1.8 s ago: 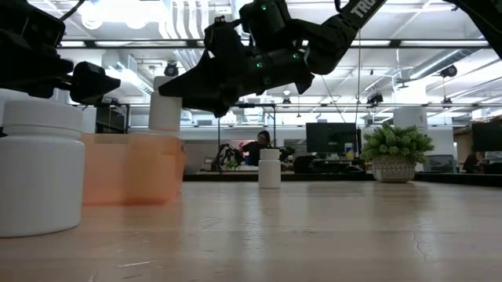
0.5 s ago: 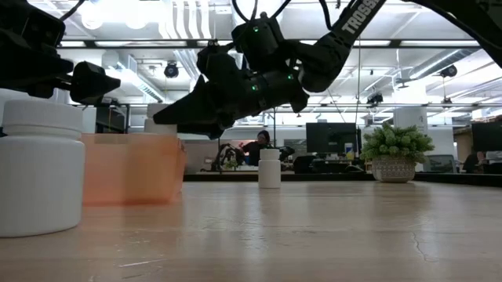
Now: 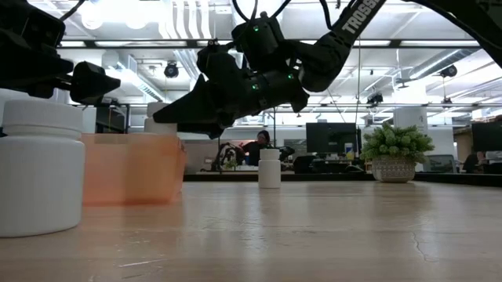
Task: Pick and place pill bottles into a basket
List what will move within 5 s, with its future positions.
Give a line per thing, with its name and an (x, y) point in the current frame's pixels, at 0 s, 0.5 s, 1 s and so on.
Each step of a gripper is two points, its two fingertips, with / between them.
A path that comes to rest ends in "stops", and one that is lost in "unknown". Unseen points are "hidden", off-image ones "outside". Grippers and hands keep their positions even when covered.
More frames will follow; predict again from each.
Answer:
white pill bottle: (161, 132) (160, 142) (160, 142) (160, 144) (161, 145) (161, 145) (161, 145) (161, 147) (160, 155) (160, 163) (159, 168)
robot's right gripper: (155, 118)/(157, 125) (154, 127)/(156, 133) (154, 128)/(156, 134) (155, 130)/(157, 135) (155, 128)/(156, 134) (155, 129)/(156, 135) (155, 128)/(156, 135) (155, 128)/(157, 136) (155, 127)/(156, 136) (151, 114)/(151, 125) (166, 98)/(160, 113)

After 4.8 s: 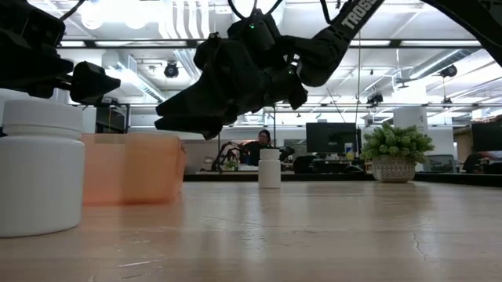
robot's right gripper: (158, 109)/(156, 122) (183, 94)/(171, 113) (260, 49)/(239, 73) (406, 31)/(357, 57) (499, 63)/(431, 88) outside outside outside outside outside outside

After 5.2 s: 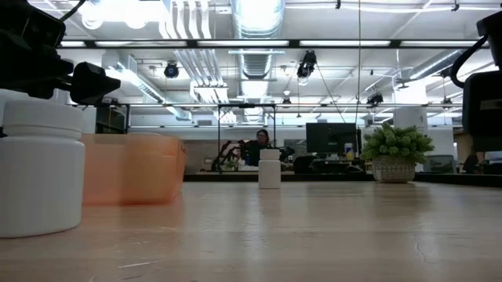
white pill bottle: hidden hidden hidden hidden (256, 100) (240, 108) (201, 112) (191, 87) (185, 83) (175, 110) (171, 120)
robot's right gripper: outside outside outside (355, 74)/(331, 89) (249, 83)/(254, 91) (228, 92)/(234, 98) (189, 93)/(195, 97) (183, 67)/(187, 73) (179, 59)/(181, 66) (166, 90)/(168, 96) (163, 95)/(165, 100)

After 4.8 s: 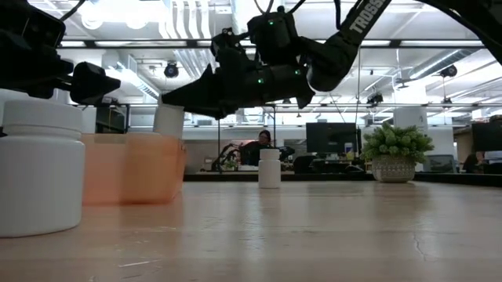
white pill bottle: (169, 120) (174, 119) (173, 119) (168, 131) (166, 147) (166, 159) (166, 162) (166, 166) stops
robot's right gripper: (163, 99)/(165, 103) (168, 98)/(171, 103) (168, 98)/(170, 102) (165, 105)/(167, 109) (155, 135)/(158, 139) (157, 142)/(160, 145) (157, 142)/(160, 145) (156, 140)/(160, 144) (159, 119)/(162, 125) (174, 126)/(175, 131) (183, 126)/(183, 130)

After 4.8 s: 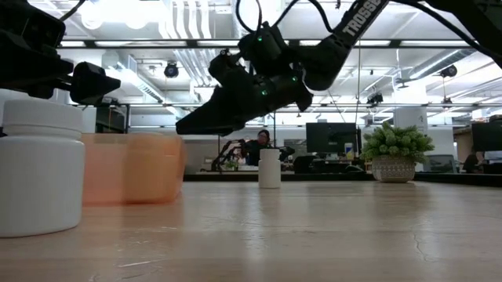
white pill bottle: (270, 169) (270, 169) (270, 169) (270, 169) (270, 169) (270, 169) (270, 169) (270, 169) (270, 169) (264, 151) (250, 127)
robot's right gripper: (176, 126)/(176, 131) (211, 121)/(212, 125) (264, 123)/(266, 126) (271, 138)/(274, 140) (267, 143)/(270, 147) (268, 147)/(272, 150) (265, 151)/(271, 153) (261, 154)/(267, 156) (262, 156)/(267, 158) (262, 154)/(266, 155) (251, 109)/(252, 114)

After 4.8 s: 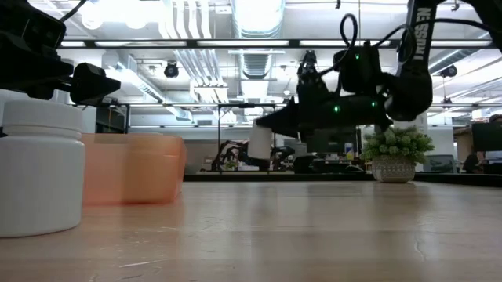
white pill bottle: (261, 139) (233, 109) (204, 78) (158, 94) (130, 120) (128, 126) (131, 129) (126, 139) (122, 150) (124, 151) (125, 155)
robot's right gripper: (256, 123)/(258, 127) (236, 89)/(236, 96) (200, 55)/(200, 63) (152, 70)/(154, 77) (120, 94)/(123, 100) (123, 104)/(128, 109) (126, 104)/(130, 108) (119, 118)/(124, 122) (115, 125)/(120, 129) (118, 127)/(124, 131) (119, 127)/(126, 132)

